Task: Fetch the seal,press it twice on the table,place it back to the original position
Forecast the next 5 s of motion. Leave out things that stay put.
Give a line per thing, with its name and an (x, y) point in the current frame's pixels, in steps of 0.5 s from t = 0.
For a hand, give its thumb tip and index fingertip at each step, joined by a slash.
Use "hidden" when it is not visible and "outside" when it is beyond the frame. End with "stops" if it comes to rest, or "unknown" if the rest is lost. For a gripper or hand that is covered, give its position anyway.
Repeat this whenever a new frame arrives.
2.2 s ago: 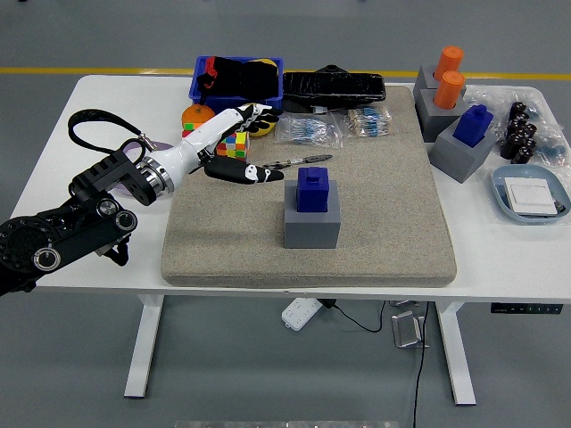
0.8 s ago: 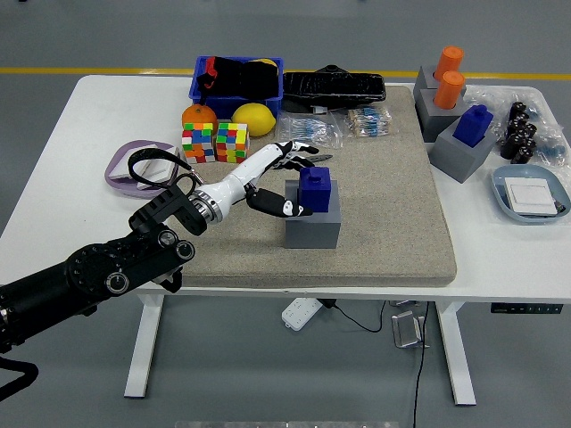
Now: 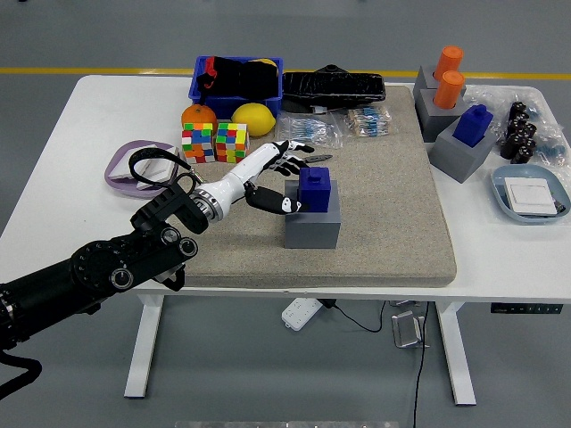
blue block-shaped seal: (315, 190) (315, 190) (315, 190) (316, 189) (317, 188) (312, 165) (259, 152) (234, 166) (231, 187) (228, 197) (226, 204)
black and white robot hand: (307, 207)/(313, 150) (318, 208)/(323, 153) (319, 205)/(325, 151) (321, 201)/(325, 151) (322, 196)/(326, 152) (319, 173)/(317, 125) (266, 160)/(258, 113) (242, 173)/(232, 128) (239, 194)/(231, 152) (236, 203)/(228, 162) (234, 211)/(227, 171)

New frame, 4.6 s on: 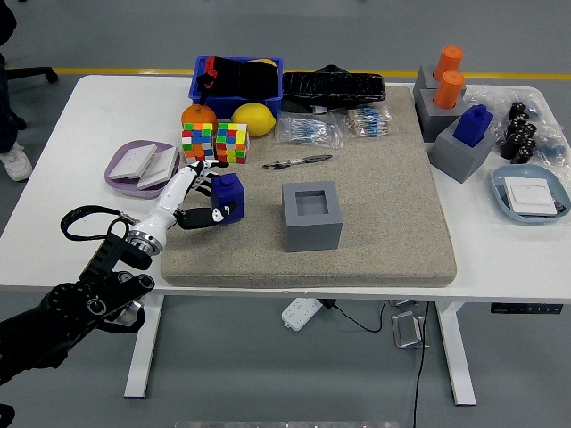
blue block-shaped seal: (227, 199) (226, 205) (235, 189) (274, 152) (317, 170) (325, 176) (316, 180) (314, 186) stops
black and white robot hand: (236, 205)/(227, 164) (234, 212)/(227, 173) (242, 196)/(235, 156) (280, 161)/(275, 115) (320, 181)/(325, 133) (331, 187)/(336, 139) (321, 190)/(326, 145) (318, 196)/(323, 151) stops

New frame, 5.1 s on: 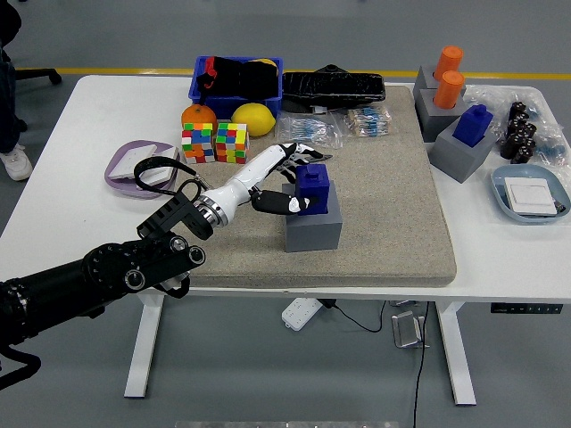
black and white robot hand: (318, 201)/(322, 156) (319, 202)/(325, 157) (319, 202)/(325, 157) (319, 202)/(325, 157) (319, 202)/(326, 156) (322, 211)/(327, 153) (328, 212)/(326, 143) (302, 176)/(288, 111) (203, 102)/(177, 62) (123, 93)/(87, 52) (104, 84)/(64, 42)

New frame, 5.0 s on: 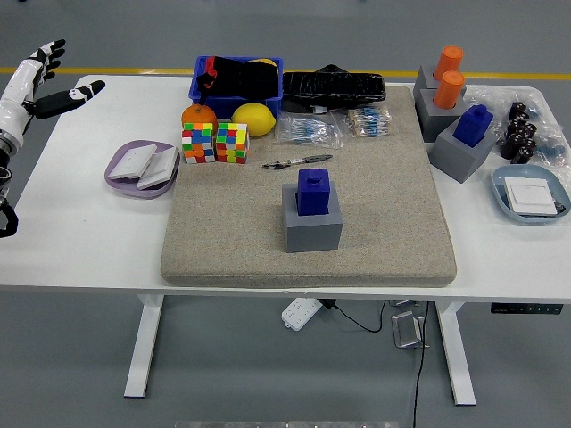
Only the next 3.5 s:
black and white robot hand: (104, 84)/(64, 42) (97, 74)/(57, 29) (95, 69)/(55, 23) (95, 73)/(56, 26) (101, 84)/(64, 37) (104, 84)/(69, 38) stops

